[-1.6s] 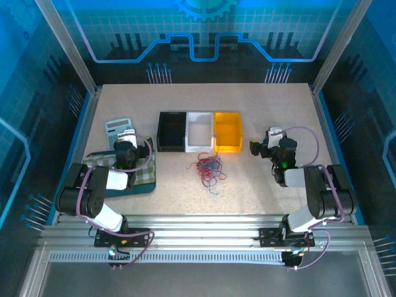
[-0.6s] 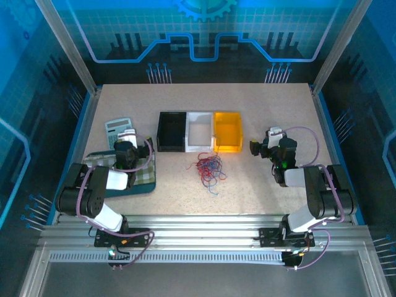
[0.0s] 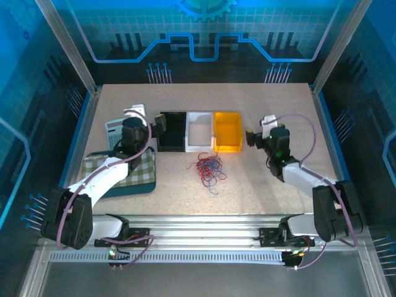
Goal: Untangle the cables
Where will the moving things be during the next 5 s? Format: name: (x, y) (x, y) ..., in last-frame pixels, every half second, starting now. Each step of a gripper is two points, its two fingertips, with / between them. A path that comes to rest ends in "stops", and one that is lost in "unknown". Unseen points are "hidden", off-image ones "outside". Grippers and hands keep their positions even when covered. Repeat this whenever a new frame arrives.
tangle of red and blue cables: (210, 169) (210, 169) (210, 169) (210, 169) (210, 169) (212, 169) (212, 168) (212, 168) (213, 168) (214, 168) (195, 165)
thin blue cable: (212, 168) (212, 168) (212, 168) (213, 168) (215, 166) (220, 162) (226, 160) (236, 156) (241, 155) (246, 153) (242, 151)
thin blue cable: (211, 174) (211, 174) (211, 174) (211, 174) (211, 174) (212, 174) (212, 175) (212, 175) (215, 173) (218, 172) (199, 168)
robot's left gripper: (136, 118)/(159, 116) (184, 148)/(203, 153) (187, 160)/(204, 166) (185, 161)/(203, 166) (189, 157)/(206, 162) (194, 159)/(209, 166) (198, 160)/(212, 166) (198, 159)/(215, 166) (193, 161)/(210, 166) (197, 162)/(207, 165) (188, 159)/(188, 159)
robot's right gripper: (251, 130)/(273, 126) (224, 142)/(241, 134) (218, 164)/(224, 160) (219, 175)/(221, 174) (229, 155)/(229, 155) (242, 143)/(242, 143) (256, 138)/(256, 138) (285, 138)/(285, 138) (301, 138)/(301, 138) (296, 138)/(297, 138) (290, 140)/(290, 140)

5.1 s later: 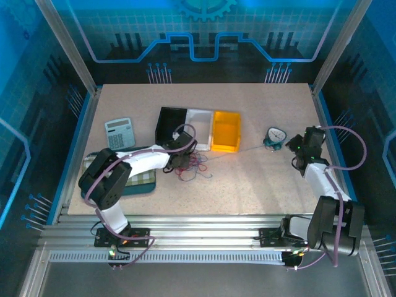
thin blue cable: (241, 151) (239, 153) (238, 156) (236, 158) (236, 163) (238, 168) (246, 169) (258, 170) (255, 172) (251, 176) (252, 176)
robot's left gripper: (178, 159)/(178, 159) (170, 161)/(170, 161) (187, 165)/(188, 165) (188, 165)/(188, 165) (188, 164)/(189, 164) (189, 164)/(189, 165) (187, 163)/(187, 164) (174, 161)/(174, 161) (177, 160)/(177, 160) stops
robot's right gripper: (297, 141)/(297, 141) (315, 142)/(315, 142) (247, 144)/(247, 144) (231, 160)/(234, 160) (217, 156)/(223, 155) (219, 157)/(219, 157) (237, 157)/(237, 157) (271, 158)/(271, 158) (257, 158)/(258, 159) (245, 168)/(252, 169) (251, 166)/(265, 168)

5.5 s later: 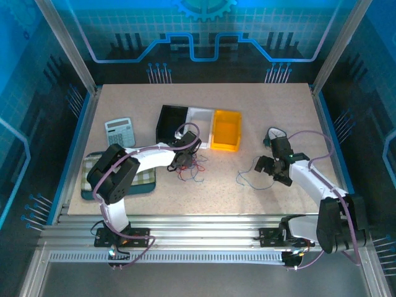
black plastic bin: (172, 125) (172, 125) (172, 125) (172, 124) (173, 123) (173, 123) (173, 122) (173, 122) (173, 122) (175, 122) (182, 124)
white plastic bin: (199, 127) (199, 127) (199, 127) (199, 127) (200, 126) (200, 126) (200, 126) (200, 126) (200, 126) (202, 126) (209, 126)
yellow plastic bin: (226, 131) (226, 131) (226, 131) (226, 131) (226, 131) (226, 131) (226, 131) (226, 131) (226, 131) (228, 131) (236, 128)
thin blue cable: (252, 177) (252, 178) (248, 177) (241, 177) (235, 178) (244, 169) (233, 124) (229, 117) (227, 122) (227, 126) (235, 129)
robot's right gripper: (261, 168)/(281, 178) (252, 170)/(271, 179) (247, 170)/(268, 176) (234, 167)/(253, 167) (235, 174)/(247, 173) (247, 166)/(247, 166) (244, 116)/(244, 116) (236, 109)/(236, 109) (226, 121)/(226, 121) (230, 127)/(230, 127) (241, 121)/(241, 121)

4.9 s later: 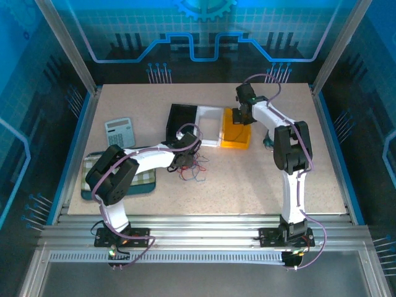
robot's left gripper: (182, 158)/(182, 158) (182, 158)/(182, 158) (182, 158)/(182, 158) (182, 158)/(182, 158) (182, 158)/(182, 158) (183, 157)/(183, 157) (186, 157)/(186, 158) (186, 158)/(187, 158) (185, 159)/(186, 159) (187, 159)/(187, 159) (189, 161)/(190, 161)
robot's right gripper: (240, 120)/(240, 120) (238, 126)/(238, 126) (240, 129)/(240, 129) (240, 133)/(240, 133) (236, 126)/(240, 125) (237, 123)/(244, 123) (226, 135)/(232, 133) (200, 181)/(204, 175) (197, 181)/(201, 175) (200, 180)/(204, 173) (207, 175)/(207, 175)

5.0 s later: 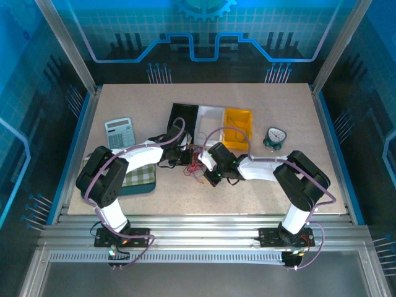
tangle of red and blue cables: (194, 161) (195, 161) (195, 160) (195, 160) (188, 158) (186, 156) (191, 155) stops
thin blue cable: (198, 165) (207, 158) (221, 156) (237, 157) (248, 159) (239, 159) (222, 156) (213, 153) (210, 150) stops
robot's left gripper: (189, 161)/(190, 161) (182, 161)/(187, 161) (182, 161)/(187, 160) (181, 161)/(188, 160) (167, 160)/(176, 158) (171, 156)/(172, 156) (180, 156)/(181, 156) stops
robot's right gripper: (207, 175)/(207, 175) (240, 160)/(240, 160) (272, 156)/(272, 156) (307, 162)/(307, 162) (321, 168)/(321, 168) (300, 154)/(300, 154) (239, 155)/(240, 155) (211, 158)/(213, 157) (205, 161)/(212, 158) (207, 161)/(218, 154) (211, 161)/(224, 156)

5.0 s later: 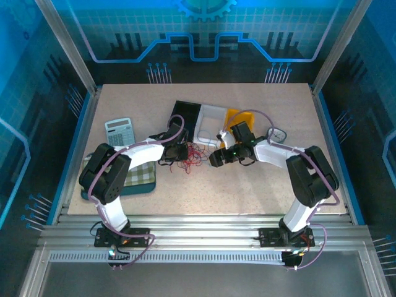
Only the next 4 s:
thin blue cable: (210, 148) (209, 147) (209, 148) (209, 148) (210, 148) (211, 149) (228, 131) (234, 124) (238, 126)
robot's right gripper: (211, 161)/(224, 156) (203, 162)/(215, 155) (202, 165)/(211, 158) (206, 159)/(206, 159) (205, 158)/(210, 155) (206, 156)/(206, 156) (236, 129)/(236, 129) (243, 116)/(243, 116) (249, 120)/(249, 120)

